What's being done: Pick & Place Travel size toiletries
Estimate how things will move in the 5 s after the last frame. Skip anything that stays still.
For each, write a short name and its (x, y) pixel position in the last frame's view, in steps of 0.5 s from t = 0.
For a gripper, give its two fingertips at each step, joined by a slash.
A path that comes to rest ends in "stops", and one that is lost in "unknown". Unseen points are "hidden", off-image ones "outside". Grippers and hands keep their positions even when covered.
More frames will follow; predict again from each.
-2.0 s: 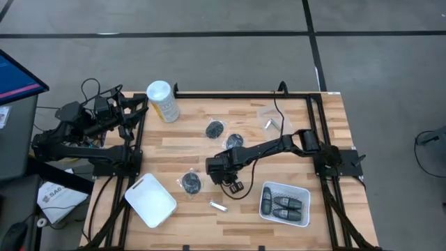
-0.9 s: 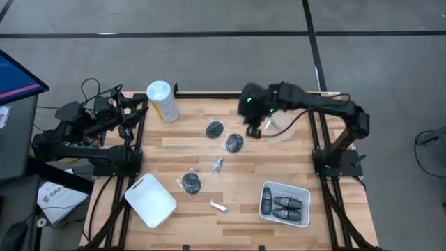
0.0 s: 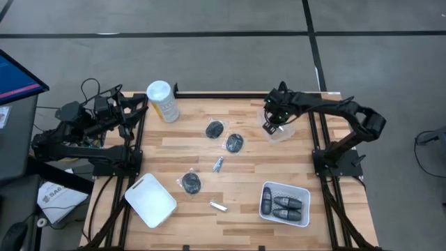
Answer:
robot's right gripper: (272, 122)/(273, 121) (270, 124)/(272, 123) (269, 120)/(272, 117) (237, 111)/(241, 100) (213, 149)/(209, 138) (218, 165)/(211, 157) (220, 165)/(214, 158) (220, 164)/(214, 157) (223, 165)/(217, 158) (223, 164)/(218, 158) (220, 163)/(219, 161)

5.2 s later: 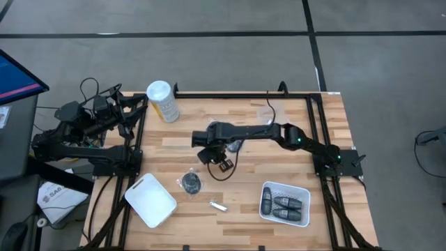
robot's right gripper: (216, 160)/(215, 159) (221, 133)/(221, 132) (243, 116)/(244, 115) (268, 117)/(269, 116) (276, 113)/(277, 113) (274, 119)/(275, 119) (272, 121)/(277, 118) (256, 109)/(261, 104) (229, 140)/(233, 130) (220, 177)/(222, 164) (221, 201)/(223, 189)

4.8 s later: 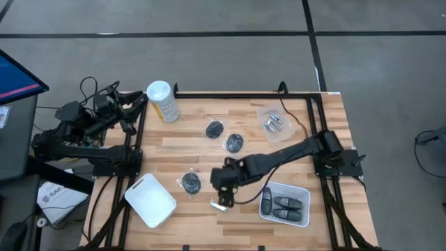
robot's right gripper: (219, 192)/(221, 180) (224, 210)/(225, 198) (213, 209)/(217, 197) (216, 215)/(221, 204) (227, 205)/(230, 196) (228, 202)/(229, 200) (226, 187)/(227, 184) (237, 141)/(237, 139) (265, 119)/(266, 117) (280, 120)/(281, 118) (278, 119)/(281, 117)

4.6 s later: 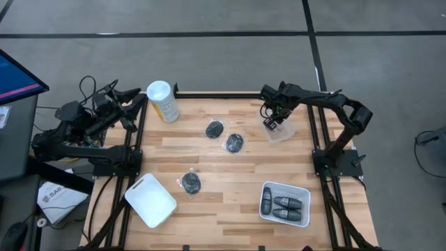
robot's left gripper: (142, 89)/(147, 97) (142, 89)/(147, 96) (142, 89)/(147, 96) (142, 89)/(146, 96) (142, 89)/(146, 96) (144, 92)/(147, 99) (160, 113)/(160, 123) (197, 125)/(201, 133) (211, 121)/(216, 130) (216, 127)/(220, 135) (211, 121)/(218, 127)
robot's right gripper: (279, 120)/(280, 118) (278, 119)/(281, 116) (276, 118)/(283, 112) (264, 102)/(269, 97) (234, 113)/(237, 106) (217, 145)/(216, 135) (221, 168)/(218, 158) (233, 178)/(228, 169) (283, 153)/(282, 152) (292, 145)/(292, 145) (290, 153)/(290, 152)

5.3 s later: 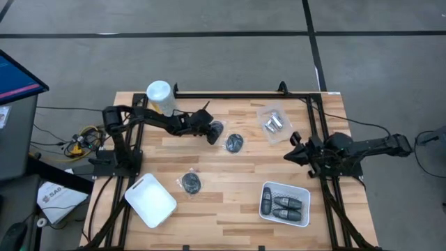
wrapped black round pad: (215, 130) (217, 128) (216, 126) (205, 155) (194, 179) (179, 188) (165, 196) (156, 201) stops
robot's left gripper: (211, 125)/(217, 131) (212, 129)/(214, 130) (214, 124)/(214, 124) (219, 123)/(219, 123) (186, 180)/(186, 180) (160, 193)/(160, 193) (155, 199)/(155, 199) (153, 194)/(154, 202) (191, 166)/(195, 177) (193, 165)/(198, 175) (193, 170)/(196, 176)

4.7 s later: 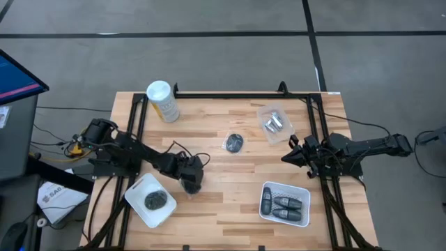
wrapped black round pad: (191, 183) (195, 180) (199, 177) (172, 194) (156, 205) (162, 204) stops
robot's left gripper: (192, 167)/(197, 177) (195, 172)/(195, 172) (199, 166)/(199, 166) (172, 182)/(172, 182) (158, 196)/(158, 197) (167, 195)/(168, 204) (211, 138)/(215, 147) (225, 129)/(232, 140) (224, 132)/(232, 140) (228, 139)/(230, 141) (231, 137)/(231, 137)

